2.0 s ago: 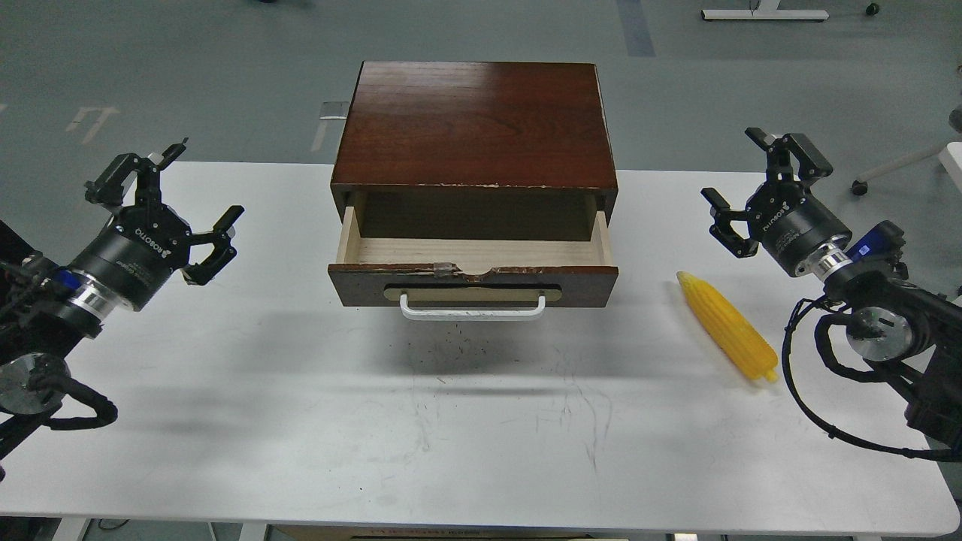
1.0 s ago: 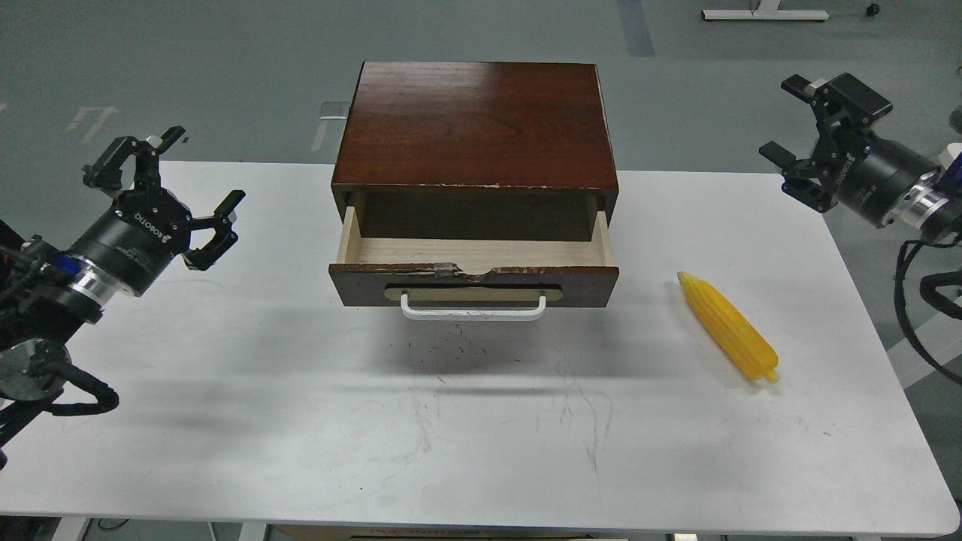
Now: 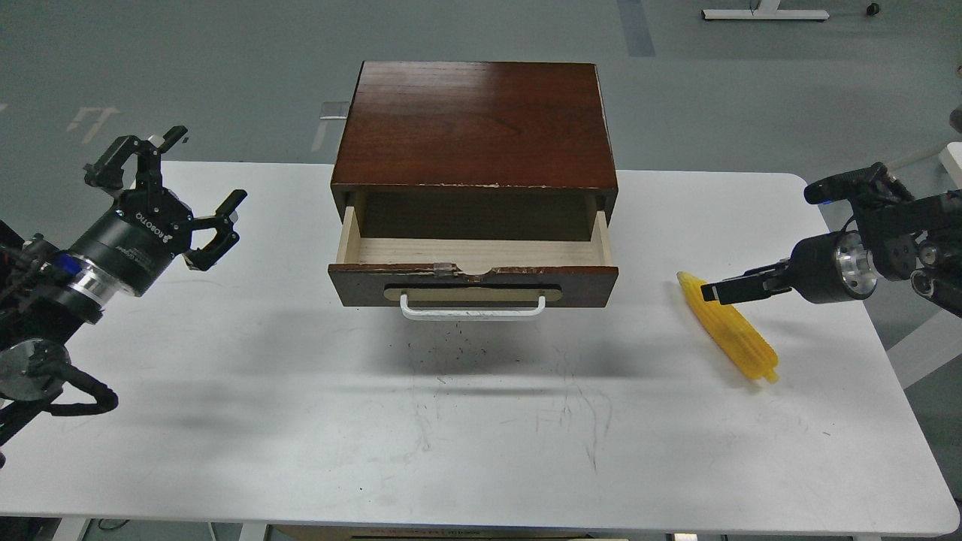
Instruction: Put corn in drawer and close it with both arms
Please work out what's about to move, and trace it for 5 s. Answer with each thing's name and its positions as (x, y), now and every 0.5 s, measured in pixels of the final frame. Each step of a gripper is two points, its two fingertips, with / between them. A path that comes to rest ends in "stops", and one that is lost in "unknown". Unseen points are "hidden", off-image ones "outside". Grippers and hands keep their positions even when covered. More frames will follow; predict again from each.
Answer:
yellow corn cob: (729, 326) (729, 326) (726, 328) (668, 257) (605, 179) (536, 129) (468, 187) (463, 204) (468, 213) (462, 238) (461, 243)
robot's left gripper: (179, 128)/(236, 186) (177, 128)/(235, 185) (176, 127)/(234, 185) (175, 127)/(233, 184) (175, 125)/(232, 183) (171, 125)/(228, 183) (166, 123)/(223, 182) (158, 119)/(216, 179) (158, 119)/(216, 179) (152, 118)/(211, 178) (95, 80)/(165, 141)
robot's right gripper: (709, 292)/(755, 280) (709, 323)/(752, 305) (722, 339)/(733, 334) (731, 303)/(731, 303) (682, 142)/(682, 142) (542, 146)/(542, 145) (482, 195)/(482, 194) (483, 216)/(486, 206) (485, 241)/(501, 182) (460, 150)/(498, 98) (621, 15)/(638, 63)

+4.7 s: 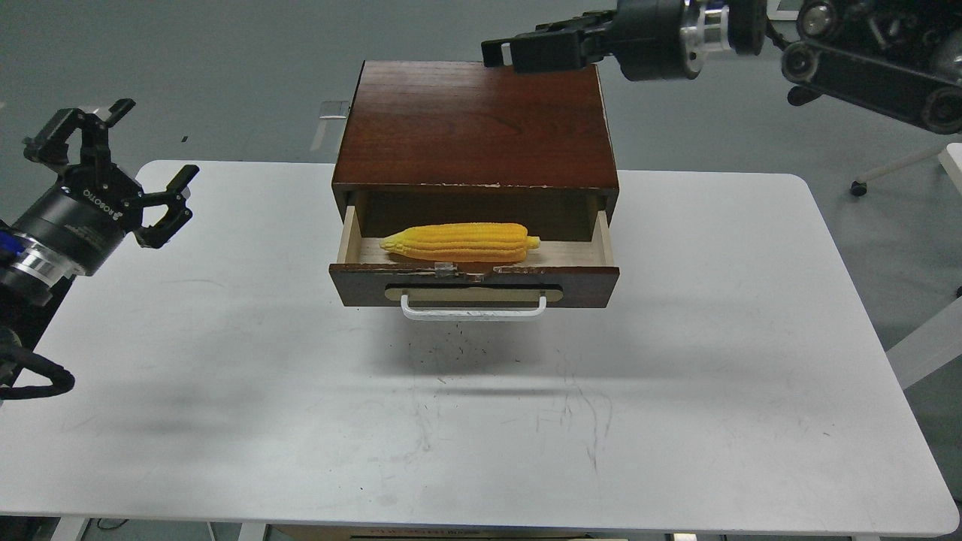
yellow corn cob: (461, 242) (461, 244) (461, 245) (460, 245) (460, 245) (460, 245) (460, 245) (460, 244) (460, 239) (459, 227) (458, 215)
wooden drawer with white handle: (473, 255) (473, 255) (473, 255) (473, 255) (473, 255) (473, 255) (473, 255) (473, 255) (472, 250) (472, 239) (472, 228)
robot's left gripper: (126, 101)/(189, 161) (104, 77)/(173, 138) (238, 43)/(278, 113) (468, 212)/(452, 216) (511, 293)/(511, 293) (485, 340)/(485, 340) (465, 336)/(465, 336) (469, 330)/(469, 330) (459, 319)/(459, 319) (449, 303)/(449, 303) (452, 290)/(452, 290)
robot's right gripper: (496, 51)/(545, 40) (683, 54)/(674, 112) (720, 131)/(704, 185) (721, 150)/(706, 203) (725, 157)/(710, 209) (725, 163)/(711, 215) (725, 168)/(711, 220) (725, 170)/(710, 222) (725, 173)/(710, 225) (724, 180)/(710, 231) (725, 185)/(711, 237)

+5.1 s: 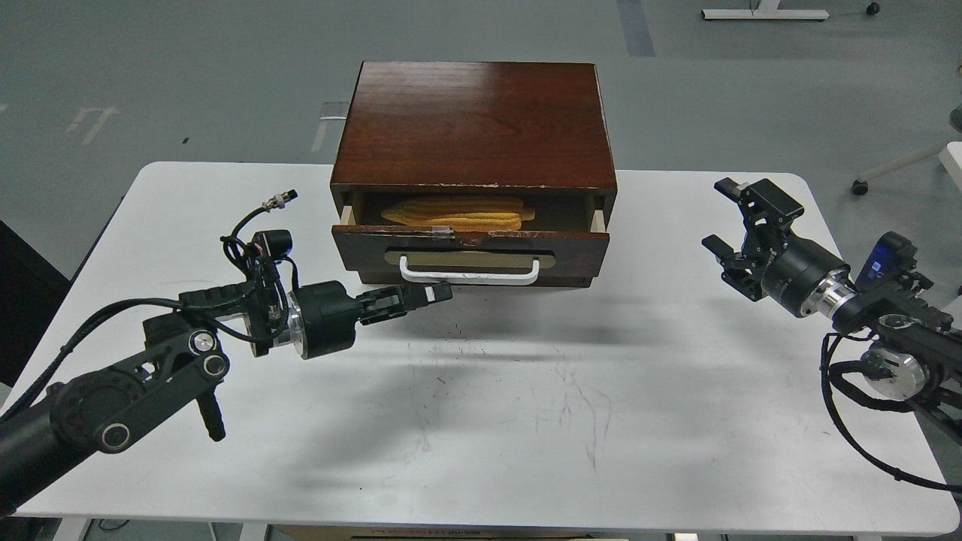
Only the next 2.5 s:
wooden drawer with white handle: (472, 227) (472, 217) (472, 207) (473, 200) stops
robot's left gripper: (451, 289)/(451, 289) (447, 270)/(447, 270) (443, 257)/(443, 257) (441, 244)/(441, 244) (439, 243)/(439, 243) (425, 233)/(411, 257)

